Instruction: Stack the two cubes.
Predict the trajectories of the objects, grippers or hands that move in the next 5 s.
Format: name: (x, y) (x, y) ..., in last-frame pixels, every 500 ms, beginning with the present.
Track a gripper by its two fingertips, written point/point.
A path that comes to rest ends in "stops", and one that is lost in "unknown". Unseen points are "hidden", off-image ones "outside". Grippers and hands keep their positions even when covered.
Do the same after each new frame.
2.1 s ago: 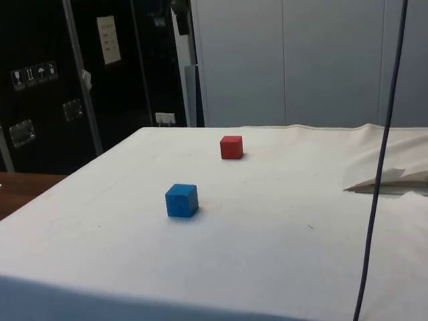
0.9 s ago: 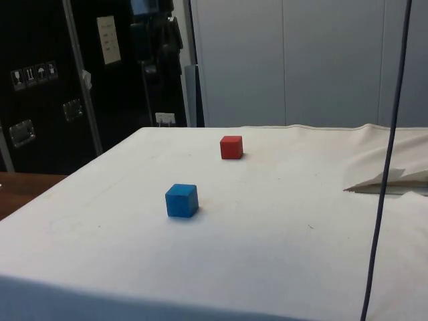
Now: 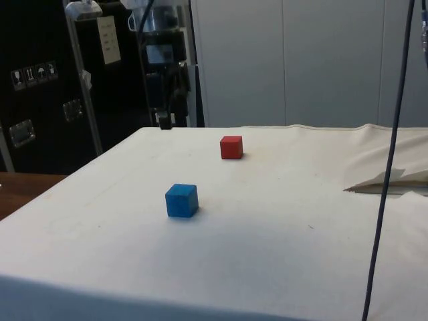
blue cube: (182, 201) (182, 201) (182, 201) (182, 201) (182, 201) (183, 198) (181, 192) (180, 174) (183, 156) (186, 138) (191, 126)
robot gripper: (166, 127)/(181, 119) (170, 153)/(185, 138) (172, 178)/(187, 161) (174, 201)/(188, 182) (181, 208)/(192, 189) (183, 208)/(191, 193) (181, 200)/(188, 185) (180, 183)/(187, 169) (182, 164)/(190, 152) (185, 147)/(193, 135) (191, 134)/(198, 123)

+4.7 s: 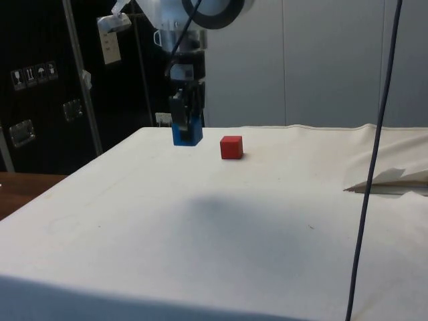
blue cube: (187, 131) (194, 122) (201, 113) (208, 111) (215, 109) (221, 109) (225, 108) (227, 112) (228, 116) (228, 121) (229, 124)
robot gripper: (187, 140)/(195, 128) (194, 130)/(201, 120) (201, 121)/(207, 111) (207, 118)/(214, 108) (214, 116)/(220, 107) (220, 116)/(226, 106) (225, 115)/(230, 106) (226, 118)/(231, 108) (227, 122)/(232, 113) (228, 127)/(233, 117) (228, 130)/(233, 121)

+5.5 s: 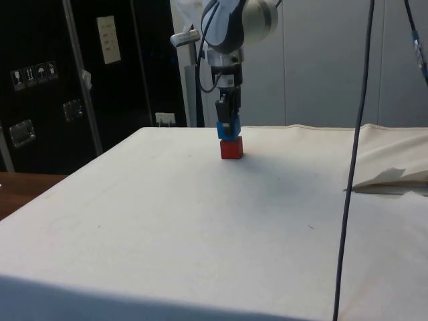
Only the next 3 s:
robot gripper: (227, 134)/(233, 124) (228, 136)/(233, 127) (226, 136)/(235, 123) (224, 128)/(234, 115) (221, 117)/(232, 105) (217, 106)/(229, 95) (215, 96)/(227, 87)

